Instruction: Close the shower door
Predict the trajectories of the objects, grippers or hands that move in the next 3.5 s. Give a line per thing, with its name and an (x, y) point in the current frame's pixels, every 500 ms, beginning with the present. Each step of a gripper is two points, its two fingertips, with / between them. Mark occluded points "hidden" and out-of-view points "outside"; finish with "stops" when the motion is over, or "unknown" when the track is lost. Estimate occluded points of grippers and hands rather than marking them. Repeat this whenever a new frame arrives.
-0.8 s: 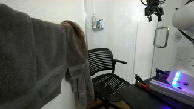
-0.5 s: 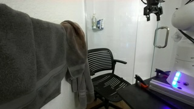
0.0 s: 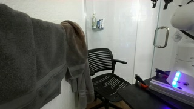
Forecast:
glass shower door: (172, 42) (172, 42) (172, 42) (172, 42) (171, 42) (168, 42) (165, 42) (162, 41)
black robot gripper: (153, 8)/(165, 9) outside outside outside (161, 6)/(171, 8) (153, 9)/(162, 11) (144, 12)/(153, 14) (142, 21)/(151, 22)

